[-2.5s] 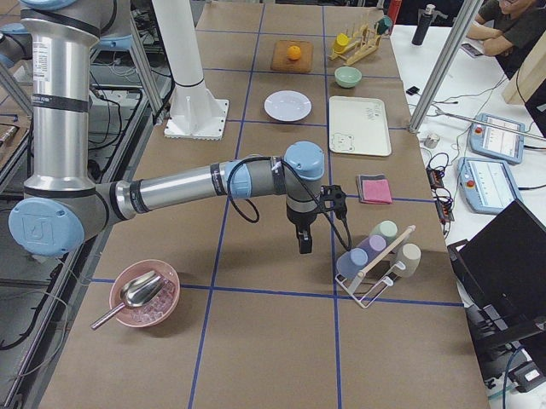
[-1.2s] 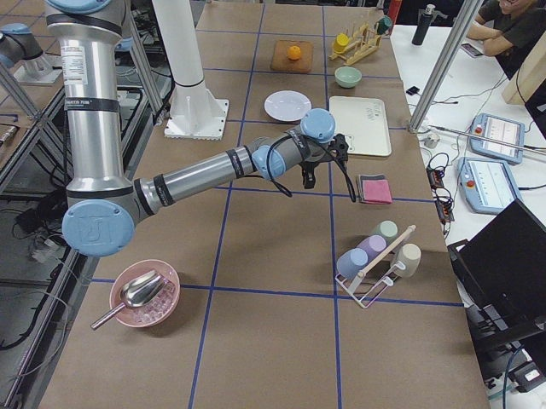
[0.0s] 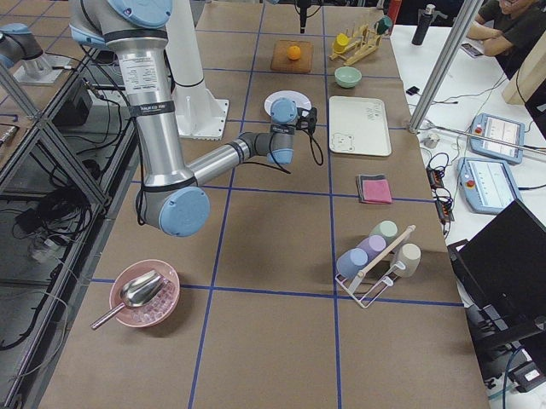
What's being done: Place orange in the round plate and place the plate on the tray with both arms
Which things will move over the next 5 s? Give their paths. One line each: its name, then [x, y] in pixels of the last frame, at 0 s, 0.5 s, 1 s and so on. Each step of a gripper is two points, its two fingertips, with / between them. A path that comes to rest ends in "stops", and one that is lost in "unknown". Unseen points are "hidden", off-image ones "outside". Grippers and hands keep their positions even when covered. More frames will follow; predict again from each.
orange: [293, 53] [293, 53] [293, 53] [293, 53] [293, 54] [293, 54] [295, 61] [295, 71] [290, 84] [285, 96] [286, 98]
left gripper (near arm): [287, 136]/[290, 135] [283, 133]/[286, 131] [280, 130]/[282, 127] [277, 128]/[280, 124] [277, 127]/[279, 124] [276, 126]/[279, 123] [279, 123]/[282, 119] [283, 120]/[284, 116] stops
right gripper (far arm): [302, 33]/[303, 30] [301, 41]/[302, 37] [300, 49]/[300, 43] [299, 54]/[299, 48] [298, 56]/[298, 50] [297, 58]/[297, 51] [299, 64]/[299, 58] [299, 74]/[299, 67] [294, 87]/[294, 80] [289, 100]/[289, 92] [291, 96]/[291, 89]

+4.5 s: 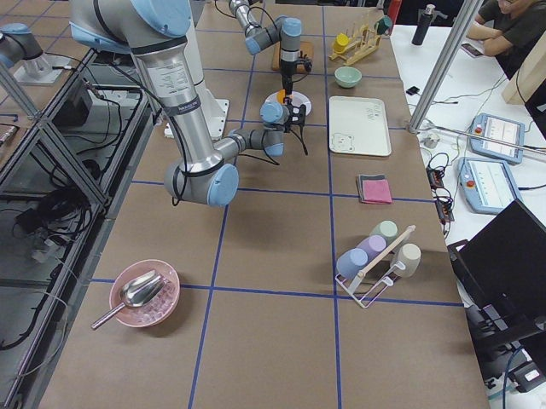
orange: [285, 97] [286, 98] [287, 98] [289, 98] [293, 92] [297, 87] [319, 92] [347, 100] [358, 111] [357, 115] [357, 117]
round white plate: [288, 106] [288, 104] [288, 103] [289, 101] [293, 96] [297, 90] [318, 95] [345, 104] [355, 115] [354, 119] [353, 121]
left gripper (near arm): [286, 120]/[286, 115] [286, 118]/[286, 113] [285, 115]/[285, 111] [285, 111]/[285, 108] [287, 104]/[287, 101] [289, 97]/[289, 94] [308, 100]/[308, 97] [331, 106]/[332, 103] [340, 115]/[342, 112] [337, 121]/[338, 118] [330, 130]/[332, 128]
right gripper (far arm): [288, 101]/[288, 93] [292, 96]/[292, 88] [296, 88]/[296, 80] [301, 79]/[301, 73] [304, 70]/[304, 64] [307, 60]/[308, 55] [311, 52]/[311, 47] [315, 44]/[315, 39] [315, 41]/[316, 36] stops

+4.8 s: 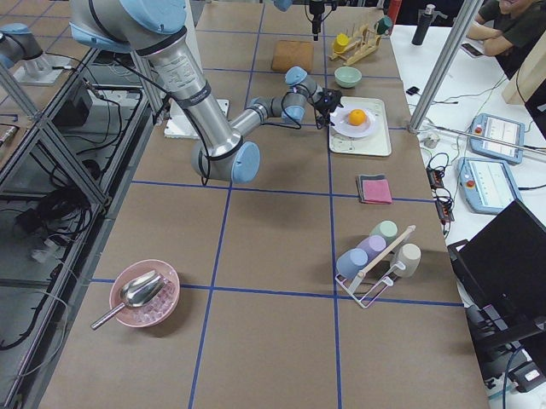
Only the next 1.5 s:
left gripper (near arm): [334, 124]/[335, 122] [328, 142]/[331, 141] [348, 163]/[352, 161] [357, 193]/[361, 190]
right gripper (far arm): [316, 40]/[316, 36] [315, 38]/[315, 34] [311, 27]/[311, 23] [307, 18]/[307, 14]

